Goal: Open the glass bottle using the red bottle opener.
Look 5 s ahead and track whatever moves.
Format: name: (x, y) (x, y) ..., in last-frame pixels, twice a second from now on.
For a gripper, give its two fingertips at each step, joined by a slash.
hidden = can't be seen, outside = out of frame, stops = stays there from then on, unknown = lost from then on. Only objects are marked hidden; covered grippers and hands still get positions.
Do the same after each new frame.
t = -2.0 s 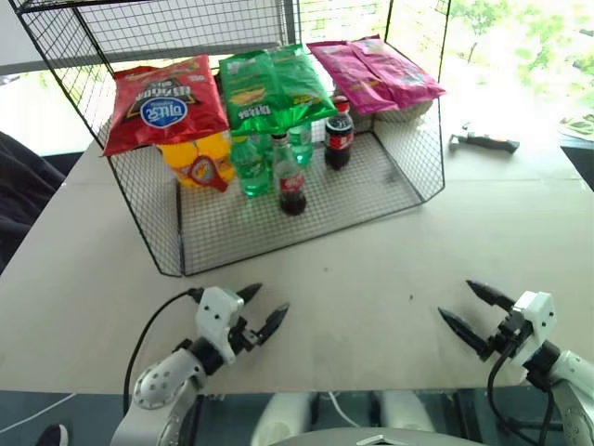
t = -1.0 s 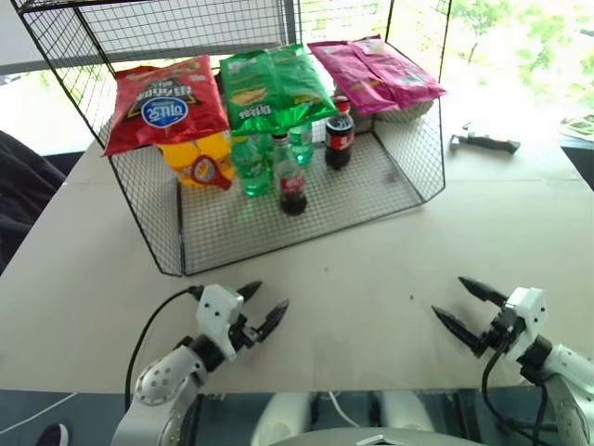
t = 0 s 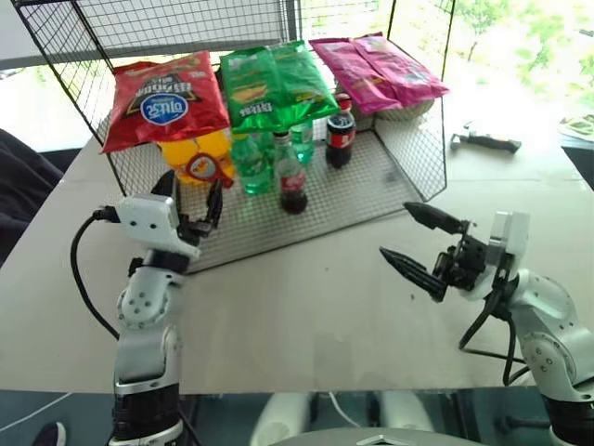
red bottle opener: (207, 169) (208, 168) (209, 169) (208, 170) (208, 169) (209, 166) (211, 164) (214, 162) (240, 172) (294, 202) (336, 223)
left gripper: (174, 169)/(219, 178) (169, 162)/(212, 166) (179, 162)/(209, 165) (181, 164)/(206, 167) (173, 155)/(219, 159) (190, 162)/(206, 164) (197, 164)/(205, 165) (201, 162)/(207, 163) (227, 173)/(233, 174) (279, 200)/(284, 203) (323, 218)/(327, 221)
right gripper: (403, 204)/(380, 247) (403, 204)/(380, 248) (405, 206)/(380, 250) (405, 207)/(379, 250) (405, 207)/(379, 250) (404, 209)/(379, 253) (402, 207)/(379, 253) (400, 204)/(379, 252) (399, 203)/(377, 249) (378, 217)/(359, 253) (338, 240)/(324, 269)

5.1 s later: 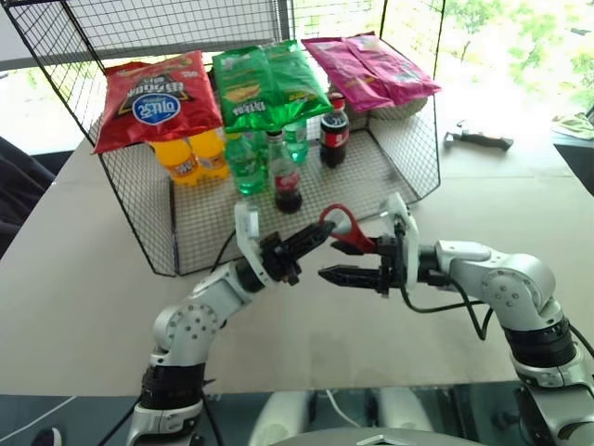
red bottle opener: (344, 228) (347, 236) (349, 243) (371, 225) (427, 171) (425, 159) (418, 164) (419, 166) (427, 158) stops
glass cola bottle: (284, 176) (284, 176) (284, 176) (284, 176) (284, 176) (284, 176) (284, 176) (286, 183) (303, 213) (312, 227) (313, 229)
red bottle cap: (274, 132) (274, 132) (274, 132) (274, 132) (274, 132) (274, 132) (274, 132) (278, 140) (297, 172) (307, 189) (309, 192)
left gripper: (331, 221)/(335, 225) (332, 222)/(340, 229) (332, 221)/(344, 233) (307, 213)/(331, 229) (252, 198)/(289, 213) (249, 171)/(287, 182) (262, 171)/(299, 179) (281, 175)/(313, 183) (302, 203)/(333, 218) (310, 213)/(346, 234) (305, 202)/(348, 230)
right gripper: (330, 244)/(317, 272) (331, 255)/(323, 276) (333, 267)/(330, 277) (354, 246)/(352, 252) (408, 181)/(403, 185) (410, 166)/(404, 170) (404, 171)/(397, 175) (405, 172)/(398, 176) (413, 165)/(406, 168) stops

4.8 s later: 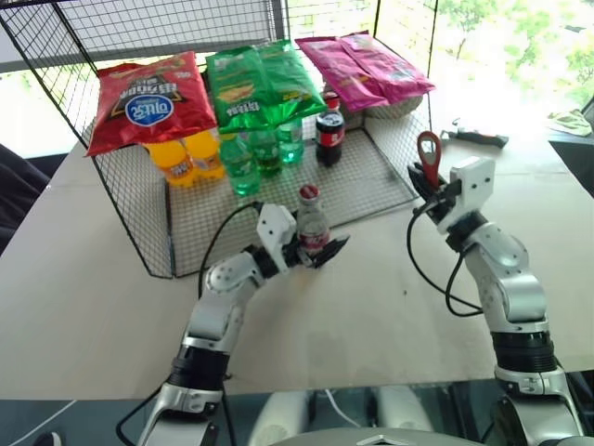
red bottle opener: (430, 156) (427, 158) (425, 160) (412, 163) (348, 182) (324, 191) (323, 192) (323, 193) (323, 193) (326, 192) (327, 188)
left gripper: (306, 210)/(350, 236) (303, 190)/(344, 221) (305, 190)/(337, 210) (307, 190)/(331, 204) stops
right gripper: (414, 163)/(407, 166) (412, 164)/(406, 168) (410, 166)/(404, 170) (399, 170)/(393, 173) (344, 179)/(337, 185) (322, 176)/(319, 187) (320, 174)/(318, 185) (319, 172)/(318, 183) (319, 170)/(318, 181) (320, 168)/(320, 178) (320, 165)/(320, 175)

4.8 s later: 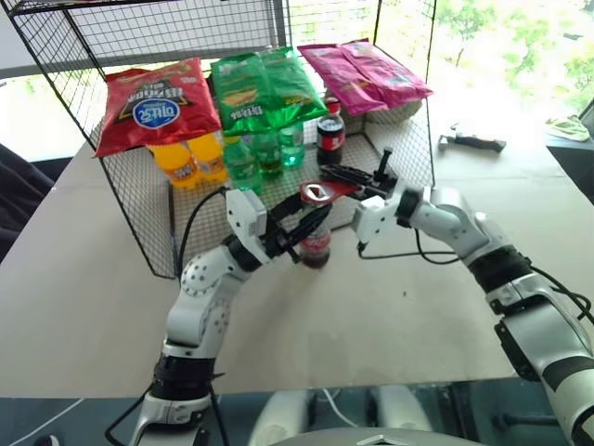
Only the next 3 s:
red bottle opener: (327, 191) (328, 184) (330, 177) (330, 174) (348, 192) (365, 210) (382, 230)
left gripper: (307, 191)/(331, 204) (306, 191)/(331, 204) (305, 191)/(330, 203) (303, 190)/(329, 203) (296, 208)/(323, 227) (288, 225)/(317, 250) (275, 244)/(303, 272)
right gripper: (320, 167)/(320, 177) (320, 161)/(319, 171) (320, 155)/(318, 164) (318, 153)/(316, 163) (335, 183)/(332, 191) (351, 213)/(347, 219) (368, 242)/(364, 245)

